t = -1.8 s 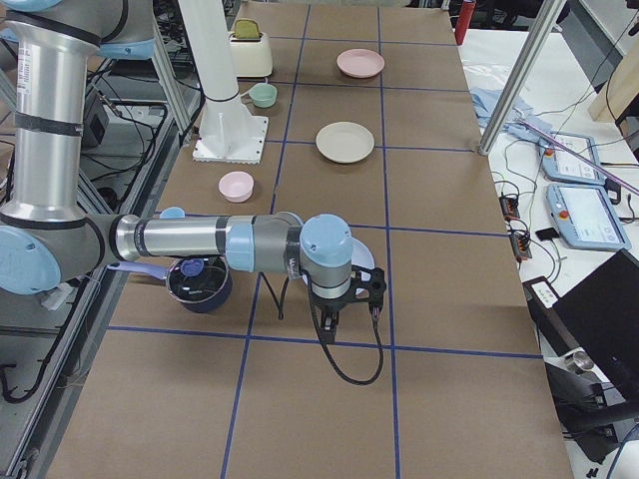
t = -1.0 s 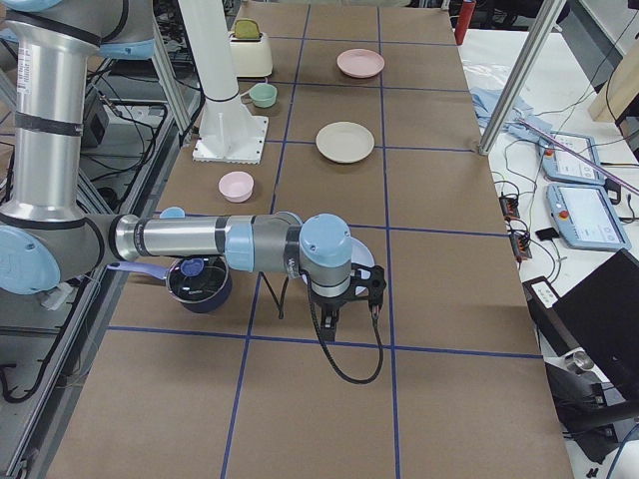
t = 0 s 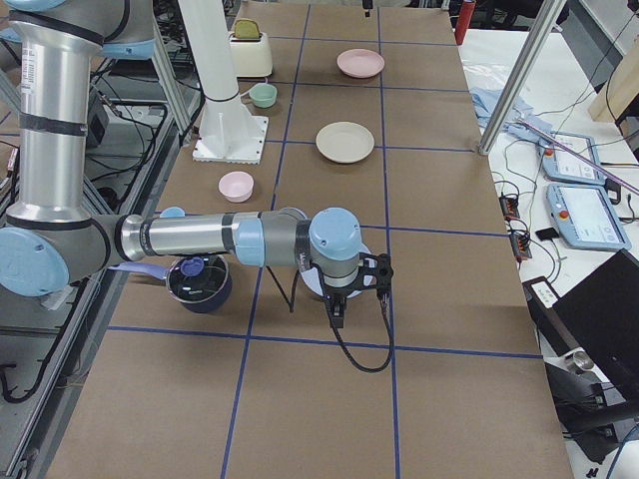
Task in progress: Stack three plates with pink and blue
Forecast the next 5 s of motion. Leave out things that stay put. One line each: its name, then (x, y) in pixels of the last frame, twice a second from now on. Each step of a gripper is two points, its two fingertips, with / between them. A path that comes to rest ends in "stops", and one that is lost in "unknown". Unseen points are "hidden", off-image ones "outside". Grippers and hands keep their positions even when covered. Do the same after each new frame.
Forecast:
pink plate: (360, 63) (360, 63) (360, 63) (360, 63) (358, 63) (355, 64) (355, 63) (355, 62) (358, 61) (368, 62) (375, 64)
robot's left gripper: (366, 19)/(363, 25) (351, 49)/(352, 55) (350, 54)/(351, 60) (349, 59)/(350, 64) (349, 63)/(349, 66) (349, 62)/(349, 64) (350, 61)/(350, 62) (349, 60)/(349, 61) (352, 54)/(352, 54) (363, 54)/(363, 54) (363, 63)/(363, 63)
robot's right gripper: (341, 283)/(339, 319) (341, 280)/(340, 315) (340, 277)/(339, 312) (335, 274)/(336, 308) (333, 274)/(334, 307) (335, 280)/(337, 312) (337, 281)/(340, 313) (342, 282)/(345, 314) (349, 281)/(353, 313) (360, 286)/(363, 317) (352, 285)/(353, 315)

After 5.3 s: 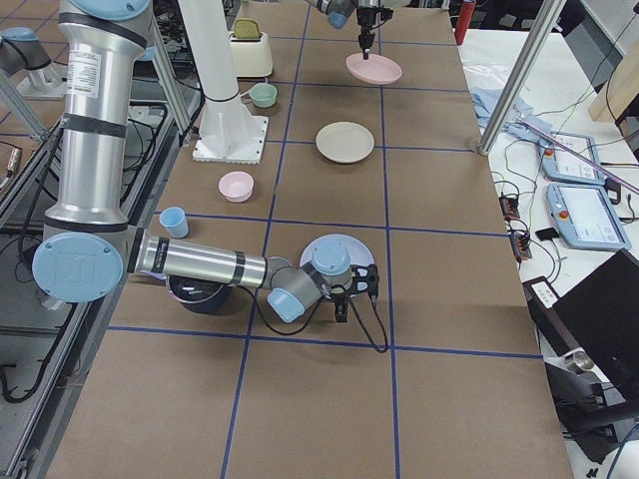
pink plate: (373, 69) (373, 71) (372, 73) (363, 90) (352, 110) (345, 129) (345, 137) stops
light blue plate: (337, 266) (335, 261) (333, 256) (341, 235) (350, 210) (359, 185) (365, 156) (366, 135) (358, 131) (350, 127) (348, 133)
robot's left gripper: (362, 67)/(362, 66) (362, 67)/(362, 67) (361, 69)/(361, 69) (358, 79)/(358, 79) (341, 102)/(342, 102) (335, 122)/(336, 122) (339, 118)/(343, 119) (354, 89)/(358, 92) (361, 63)/(361, 68) (364, 51)/(363, 58) (364, 51)/(363, 58)
robot's right gripper: (344, 286)/(344, 315) (338, 289)/(339, 310) (334, 289)/(334, 291) (338, 261)/(338, 263) (348, 236)/(348, 238) (353, 220)/(353, 221) (358, 192)/(358, 193) (362, 162)/(362, 164) (355, 143)/(355, 144) (345, 147)/(345, 148) (344, 153)/(343, 157)

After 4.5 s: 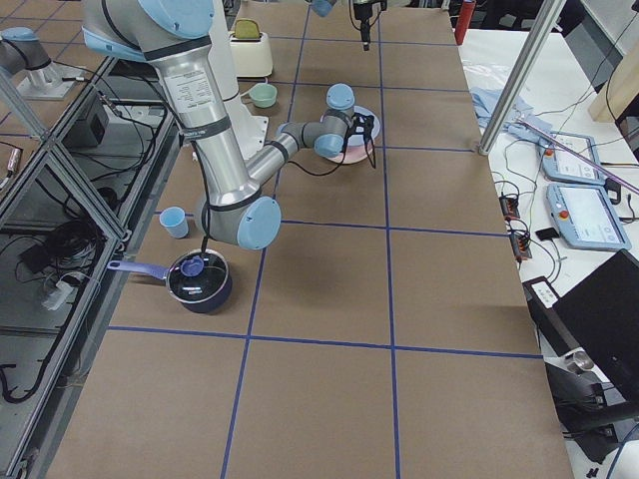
light blue plate: (350, 127) (348, 133) (345, 139) stops
robot's left gripper: (364, 51)/(363, 58) (364, 51)/(363, 58) (369, 44)/(366, 51) (379, 16)/(373, 27) outside/(373, 4) outside/(365, 5) outside/(359, 8) outside/(355, 7) stops
robot's right gripper: (345, 147)/(345, 148) (344, 153)/(343, 157) (356, 150)/(352, 169) (365, 180)/(367, 201) (362, 235)/(369, 261) (357, 265)/(359, 295) (350, 281)/(347, 313) (341, 292)/(336, 326) (332, 304)/(329, 340) stops

